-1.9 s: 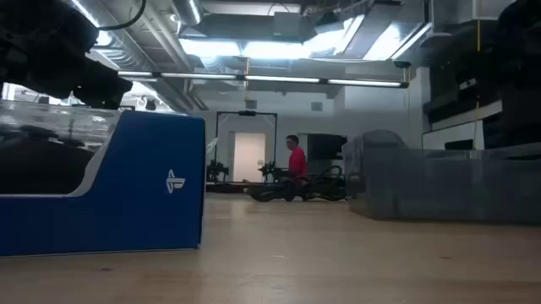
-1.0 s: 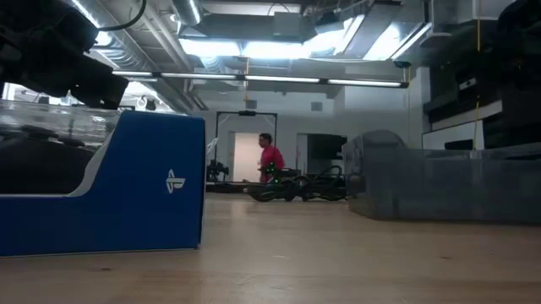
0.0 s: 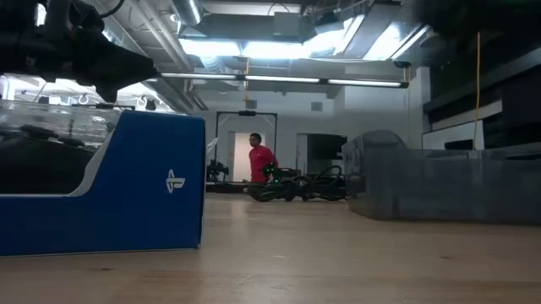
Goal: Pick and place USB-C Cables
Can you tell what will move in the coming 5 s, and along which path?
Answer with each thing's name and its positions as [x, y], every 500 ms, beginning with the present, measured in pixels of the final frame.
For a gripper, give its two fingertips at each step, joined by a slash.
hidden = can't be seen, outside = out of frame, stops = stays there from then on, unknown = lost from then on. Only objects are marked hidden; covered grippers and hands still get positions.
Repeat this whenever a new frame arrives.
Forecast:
small coiled black cable: hidden hidden hidden hidden hidden hidden hidden hidden hidden [390, 132] [414, 102]
robot's left gripper: [157, 72]/[154, 64] [157, 74]/[155, 67] [157, 78]/[155, 71] [157, 79]/[155, 72] [148, 123]/[152, 120] [82, 188]/[88, 190] [181, 156]/[185, 155] [156, 152]/[156, 153] [155, 151]/[154, 153] [147, 143]/[147, 146] [160, 143]/[161, 145]
robot's right gripper: [406, 12]/[407, 24] [369, 136]/[373, 138] [359, 166]/[361, 166] [361, 172]/[362, 171] [355, 154]/[360, 155] [355, 153]/[360, 153] [357, 153]/[360, 154] [371, 186]/[370, 183] [366, 204]/[366, 203] [366, 121]/[367, 122] [416, 108]/[417, 114]

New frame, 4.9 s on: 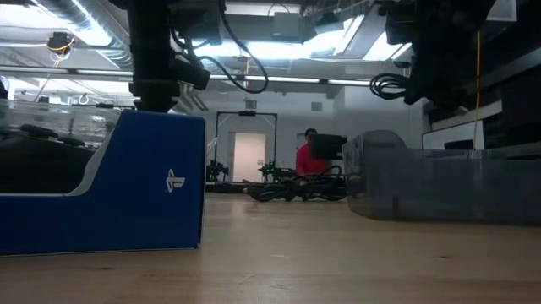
small coiled black cable: [411, 88] [429, 159] [440, 202] stops
small coiled white cable: hidden hidden hidden [201, 185] [303, 123] [404, 106] [417, 177] [416, 192] stops
robot's left gripper: [160, 143]/[160, 145] [188, 141]/[187, 143] [173, 188]/[169, 188] [172, 204]/[170, 205] [304, 103]/[304, 102] [408, 110]/[409, 106] [346, 104]/[345, 98] [208, 92]/[201, 86] [158, 133]/[154, 128] [151, 144]/[148, 143] [151, 144]/[148, 143]
robot's right gripper: [408, 98]/[408, 101] [404, 105]/[408, 122] [395, 102]/[397, 117] [393, 102]/[397, 117] [375, 49]/[391, 49] outside/[402, 3] [386, 15]/[402, 18] [318, 65]/[333, 71] [275, 144]/[284, 149] [290, 173]/[289, 177] [307, 204]/[309, 201]

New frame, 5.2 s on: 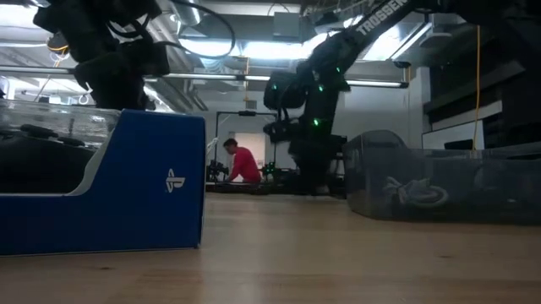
large loose black cable bundle: [308, 182] [353, 70] [418, 123] [437, 143] [456, 163] [463, 171] stops
long white cable bundle: hidden hidden hidden hidden hidden hidden hidden hidden [412, 69] [435, 180] [441, 185]
robot's left gripper: [153, 143]/[150, 142] [159, 140]/[157, 138] [162, 138]/[160, 136] [165, 137]/[163, 134] [151, 182]/[148, 182] [148, 184]/[142, 182] [133, 215]/[126, 218] [224, 153]/[224, 153] [356, 89]/[356, 88] [406, 104]/[408, 99] [282, 142]/[277, 140]
robot's right gripper: [303, 194]/[304, 193] [347, 82]/[348, 83] [421, 132]/[422, 135] [423, 126]/[433, 141] [358, 76]/[368, 90] [357, 74]/[365, 83] [359, 75]/[367, 84] [353, 74]/[365, 78] [377, 27]/[392, 31] [389, 15]/[402, 23] [398, 21]/[411, 27]

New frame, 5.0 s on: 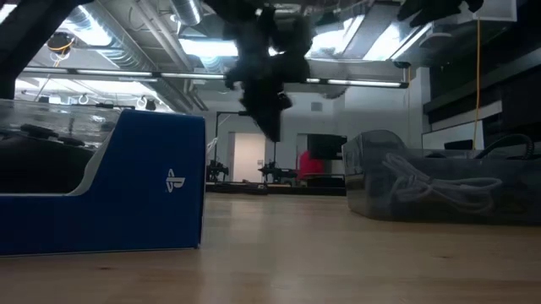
flat black cable bundle: [236, 187] [236, 187] [236, 188] [236, 189] [235, 188] [243, 180] [274, 179] [286, 193] [286, 193] [286, 192] [279, 194]
robot's left gripper: [282, 142]/[277, 140] [231, 145]/[227, 145] [253, 175]/[251, 175] [255, 181]/[256, 183] [243, 195]/[243, 196] [245, 179]/[245, 179] [300, 142]/[300, 142] [301, 127]/[301, 127] [278, 157]/[274, 159] [289, 181]/[280, 185] [268, 199]/[266, 199]
robot's right gripper: [398, 21]/[411, 27] [397, 25]/[411, 30] [394, 31]/[407, 35] [395, 34]/[408, 38] [396, 36]/[409, 40] [396, 36]/[408, 40] [397, 36]/[409, 40] [399, 38]/[410, 43] [400, 39]/[411, 43] [402, 41]/[413, 45] [403, 43]/[413, 48]

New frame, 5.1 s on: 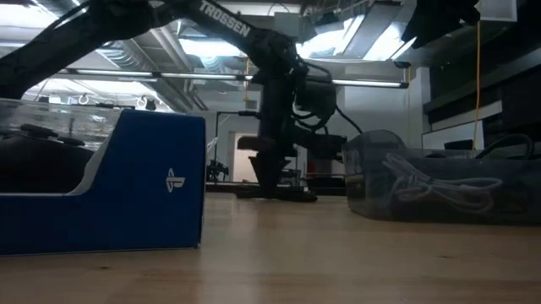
long white cable bundle: [441, 185] [441, 185] [441, 185] [446, 188] [461, 193] stops
flat black cable bundle: [277, 194] [350, 112] [411, 60] [431, 124] [448, 165] stops
robot's left gripper: [269, 199]/[268, 199] [328, 102]/[328, 101] [417, 66]/[419, 63] [417, 104]/[427, 93] [333, 43]/[339, 27] outside [139, 23]/outside [125, 39]/[99, 17] [132, 56]/[109, 38] [133, 62]/[112, 44] [134, 63]/[113, 46]
robot's right gripper: [403, 43]/[414, 48] [405, 35]/[418, 40] [415, 25]/[428, 33] [418, 23]/[430, 34] [423, 24]/[431, 37] [437, 11]/[434, 35] outside outside/[457, 25] [470, 58]/[437, 78] [454, 65]/[431, 81] [457, 60]/[434, 83]

